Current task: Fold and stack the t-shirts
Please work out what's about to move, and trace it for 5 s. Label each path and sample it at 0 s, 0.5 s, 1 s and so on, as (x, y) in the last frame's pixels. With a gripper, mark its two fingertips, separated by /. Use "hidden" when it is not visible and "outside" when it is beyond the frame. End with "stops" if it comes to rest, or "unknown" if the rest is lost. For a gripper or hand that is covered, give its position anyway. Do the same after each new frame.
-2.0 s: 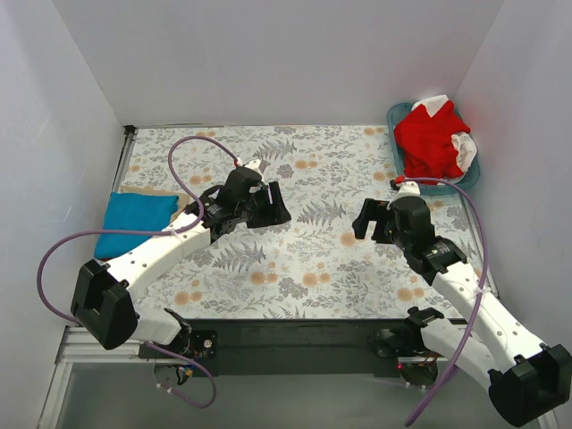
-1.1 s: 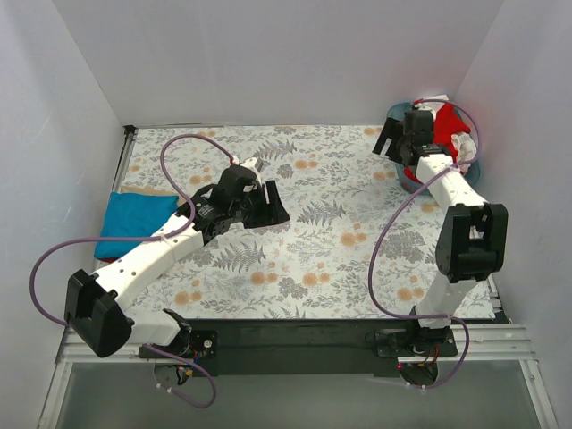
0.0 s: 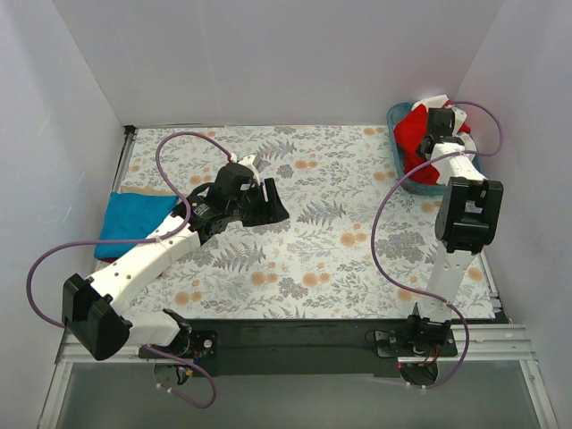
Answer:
red t-shirt: (429, 141) (428, 144) (389, 125) (326, 199) (306, 223) (306, 223) (306, 223) (302, 222) (305, 211) (308, 187) (296, 193)
robot's left gripper: (277, 223)/(289, 210) (275, 222)/(287, 208) (271, 215)/(281, 201) (258, 216)/(266, 200) (237, 246)/(241, 232) (222, 252)/(224, 238) (221, 253)/(223, 246) (219, 239)/(219, 239) (197, 174)/(197, 174) (155, 119)/(155, 119) (199, 101)/(199, 101)
robot's right gripper: (429, 154)/(430, 154) (442, 110)/(442, 110) (393, 41)/(393, 41) (374, 139)/(394, 145) (309, 223)/(331, 223) (281, 239)/(302, 236) (287, 233)/(288, 233) (326, 205)/(326, 205) (390, 175)/(390, 175) (450, 136)/(450, 136) (385, 87)/(385, 87)

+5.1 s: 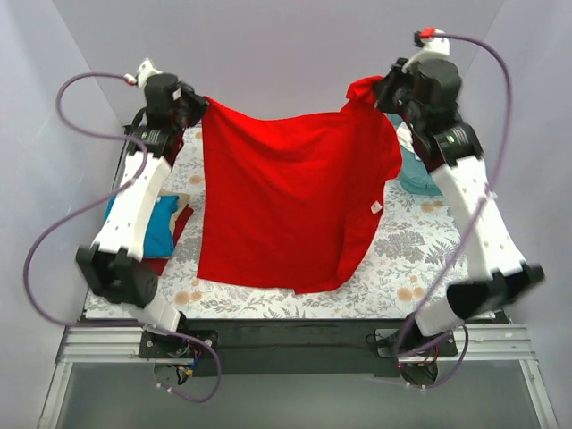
red t-shirt: (293, 195) (292, 80) (300, 163) (300, 190) (299, 199) (299, 205) stops
robot's left gripper: (204, 95)/(204, 95) (142, 22)/(142, 22) (195, 181)/(195, 181) (199, 238)/(196, 225) (205, 233)/(204, 222) (211, 248)/(211, 238) (211, 247)/(211, 238) (210, 246)/(210, 237) (210, 246)/(210, 237) (209, 247)/(209, 238) (205, 252)/(206, 243)
robot's right gripper: (376, 83)/(376, 83) (396, 26)/(396, 26) (372, 221)/(372, 221) (363, 253)/(379, 260) (362, 238)/(380, 242) (361, 248)/(378, 253) (376, 244)/(376, 244) (370, 238)/(385, 245) (373, 244)/(373, 244) (398, 250)/(398, 251) (385, 246)/(395, 250)

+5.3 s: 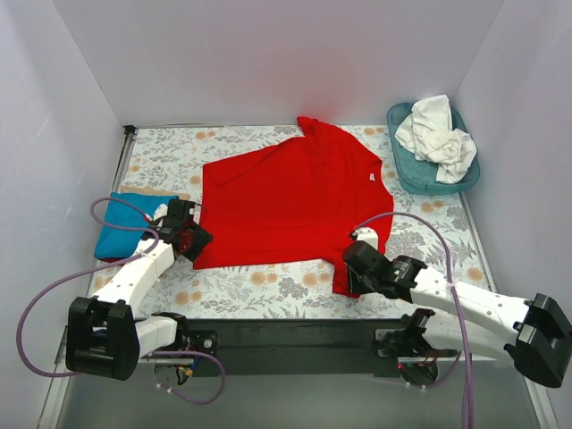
red t-shirt: (299, 205) (299, 205) (299, 205) (299, 205) (299, 205) (299, 205) (299, 205) (299, 205) (299, 205) (297, 200) (299, 193)
robot's left gripper: (205, 249)/(206, 239) (205, 249)/(206, 239) (206, 249)/(207, 239) (199, 258)/(199, 243) (196, 266)/(195, 252) (194, 268)/(193, 257) (196, 267)/(195, 258) (195, 262)/(195, 262) (194, 263)/(194, 263) (197, 242)/(197, 242) (201, 219)/(201, 219)
robot's right gripper: (348, 283)/(359, 282) (345, 291)/(360, 287) (350, 289)/(363, 286) (351, 287)/(360, 284) (351, 288)/(355, 287) (358, 278)/(358, 278) (364, 276)/(364, 276) (372, 267)/(372, 267) (373, 259)/(373, 259) (365, 220)/(365, 220) (362, 190)/(362, 190)

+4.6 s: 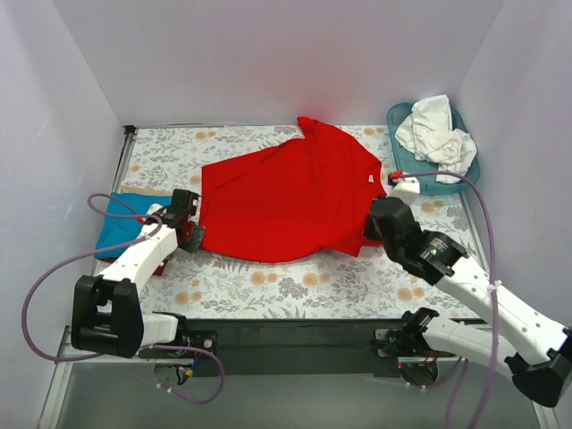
red t-shirt: (297, 199) (299, 192) (300, 187) stops
robot's left gripper: (197, 240)/(197, 240) (201, 217)/(201, 217) (198, 205)/(198, 205) (201, 197)/(201, 197) (202, 198)/(202, 198) (203, 194)/(203, 194) (200, 201)/(199, 191) (194, 228)/(193, 218) (200, 225)/(199, 220) stops
robot's right gripper: (367, 217)/(367, 217) (362, 188)/(362, 188) (358, 166)/(358, 166) (363, 158)/(363, 158) (365, 160)/(365, 160) (364, 160)/(364, 160) (345, 151)/(365, 156) (366, 190)/(384, 196) (374, 208)/(388, 215) (375, 215)/(390, 222) (378, 219)/(391, 226)

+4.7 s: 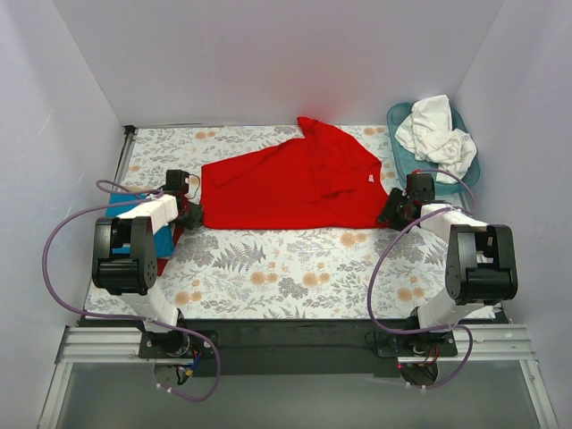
red t-shirt: (300, 184) (301, 184) (301, 185) (304, 202) (305, 220) stops
robot's left gripper: (200, 221)/(200, 221) (200, 221)/(200, 221) (198, 223)/(198, 223) (193, 248)/(193, 248) (190, 273)/(186, 258) (209, 232)/(209, 216) (238, 233)/(242, 218) (242, 228)/(246, 214) (242, 229)/(246, 215) (241, 229)/(246, 215) (220, 223)/(221, 209)
robot's right gripper: (378, 219)/(391, 226) (381, 218)/(391, 224) (391, 217)/(391, 217) (403, 234)/(403, 234) (399, 250)/(410, 258) (374, 230)/(390, 235) (361, 225)/(375, 230) (356, 224)/(367, 228) (352, 218)/(352, 218) (330, 209)/(338, 211) (328, 174)/(342, 177)

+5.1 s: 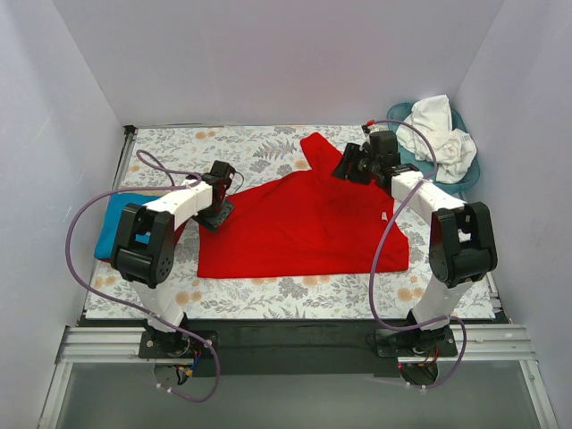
robot's left gripper: (218, 228)/(218, 215) (213, 229)/(212, 218) (214, 223)/(213, 213) (216, 216)/(216, 216) (211, 201)/(211, 201) (207, 188)/(207, 188) (209, 187)/(209, 187) (205, 182)/(205, 182) (201, 179)/(201, 179) (197, 175)/(197, 175) (203, 177)/(203, 172)
robot's right gripper: (332, 173)/(346, 176) (339, 174)/(352, 178) (338, 177)/(351, 180) (339, 178)/(351, 181) (339, 161)/(353, 164) (349, 152)/(359, 154) (352, 161)/(360, 163) (356, 163)/(356, 163) (359, 159)/(359, 159) (369, 160)/(369, 160) (371, 164)/(371, 164)

